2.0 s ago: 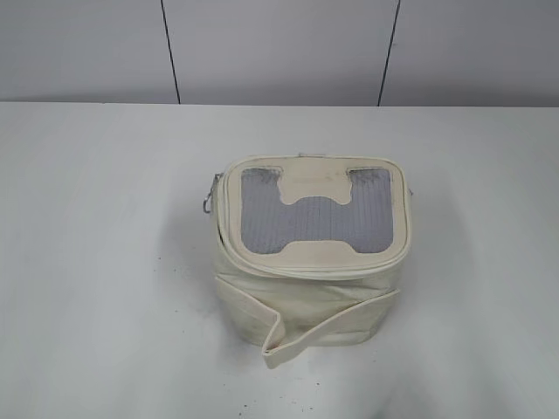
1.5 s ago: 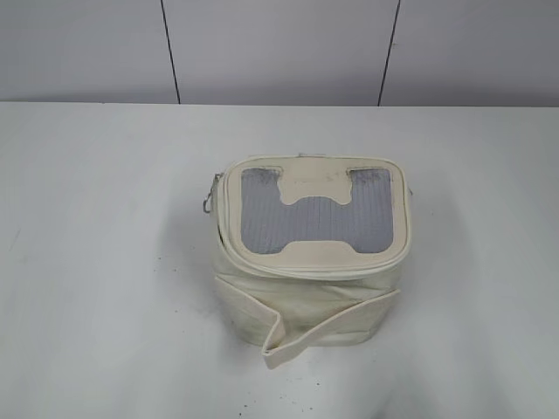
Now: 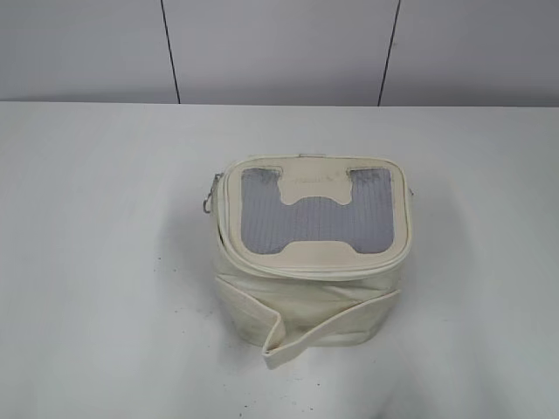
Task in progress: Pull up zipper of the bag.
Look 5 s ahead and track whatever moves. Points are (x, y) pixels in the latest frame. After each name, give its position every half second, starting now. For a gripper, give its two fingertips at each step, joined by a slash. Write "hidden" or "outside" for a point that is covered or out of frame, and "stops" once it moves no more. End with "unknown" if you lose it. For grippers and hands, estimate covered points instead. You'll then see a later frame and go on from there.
robot's left gripper: outside outside outside (35, 172)/(56, 181) (113, 197)/(129, 209) (137, 172)/(152, 183) (138, 178)/(153, 189) stops
robot's right gripper: outside outside (547, 192)/outside (391, 128)/(419, 94) (314, 99)/(332, 77) (268, 156)/(281, 136) (260, 168)/(273, 151) (259, 163)/(271, 151) (262, 153)/(281, 141) (278, 145)/(296, 132) (266, 169)/(280, 155)

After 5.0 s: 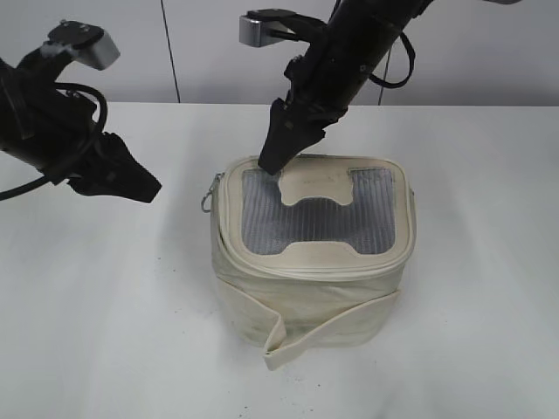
metal zipper pull with ring: (211, 195) (206, 182) (213, 187) (213, 187) (213, 187) (216, 186) (213, 190) (203, 201) (198, 224) (213, 252) (237, 275)
robot's left gripper: (138, 181)/(153, 192) (139, 182)/(155, 195) (165, 168)/(184, 194) (171, 179)/(185, 212) (196, 174)/(205, 211) (212, 184)/(218, 210) (207, 188)/(212, 210) (192, 201)/(196, 223) (181, 232)/(183, 254) (188, 276)/(192, 298) (224, 293)/(230, 314)
robot's right gripper: (266, 169)/(280, 155) (268, 174)/(272, 170) stops

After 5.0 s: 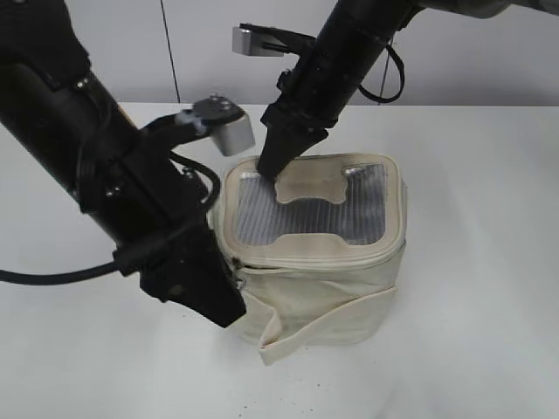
metal zipper pull with ring: (237, 275) (316, 289) (342, 289) (317, 287) (324, 293) (327, 297) (322, 296) (323, 298) (327, 303) stops
robot's left gripper: (224, 293)/(230, 314) (312, 305)/(322, 334) (345, 307)/(361, 333) (289, 287)/(304, 321) (252, 173)/(278, 203) (274, 115)/(302, 132) (334, 138)/(360, 154) (344, 168)/(368, 182) (354, 182)/(356, 184) stops
robot's right gripper: (270, 172)/(272, 171) (270, 172)/(272, 172) (269, 172)/(271, 171) (265, 173)/(282, 168) (296, 133)/(325, 124) (400, 98)/(434, 93) (465, 175)/(505, 173) (460, 244)/(502, 244) (446, 257)/(482, 254) (415, 234)/(443, 226) (395, 227)/(410, 222)

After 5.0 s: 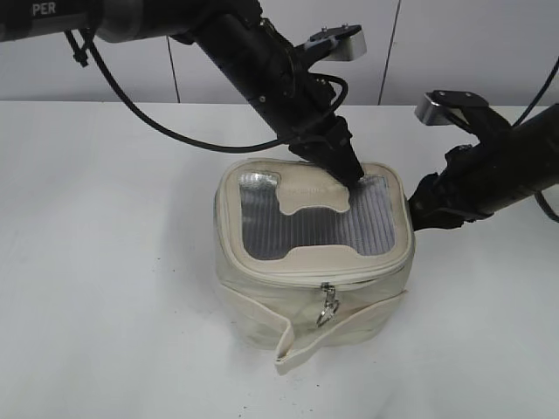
metal zipper pull with ring: (328, 305) (328, 305) (328, 306) (328, 306) (325, 304) (321, 304) hidden (304, 312) (311, 312) stops
metal zipper pull with ring: hidden (410, 194) (422, 212) (429, 245) (424, 282) hidden hidden (334, 317) stops
robot's left gripper: (353, 183)/(355, 184) (353, 183)/(355, 184) (353, 183)/(355, 184) (353, 182)/(355, 183) (354, 181)/(356, 182) (354, 183)/(356, 184) (356, 185)/(358, 186) (311, 139)/(327, 148) (186, 32)/(211, 43) outside outside
robot's right gripper: (396, 227)/(408, 223) (405, 223)/(405, 223) (430, 246)/(430, 246) (446, 268)/(447, 268) (419, 340)/(419, 339) (313, 349)/(313, 349) (295, 351)/(304, 346) (373, 291)/(432, 258) (523, 239)/outside outside outside

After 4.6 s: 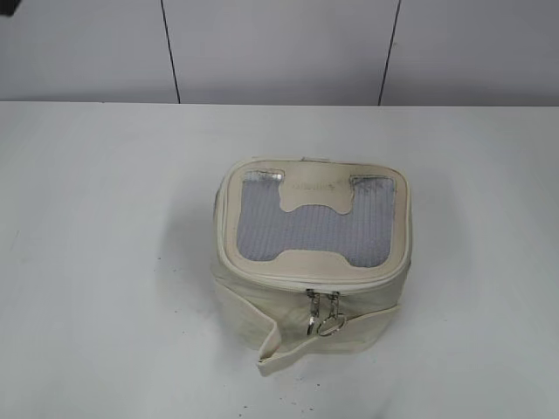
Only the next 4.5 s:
robot's left gripper: outside/(6, 3) outside stops

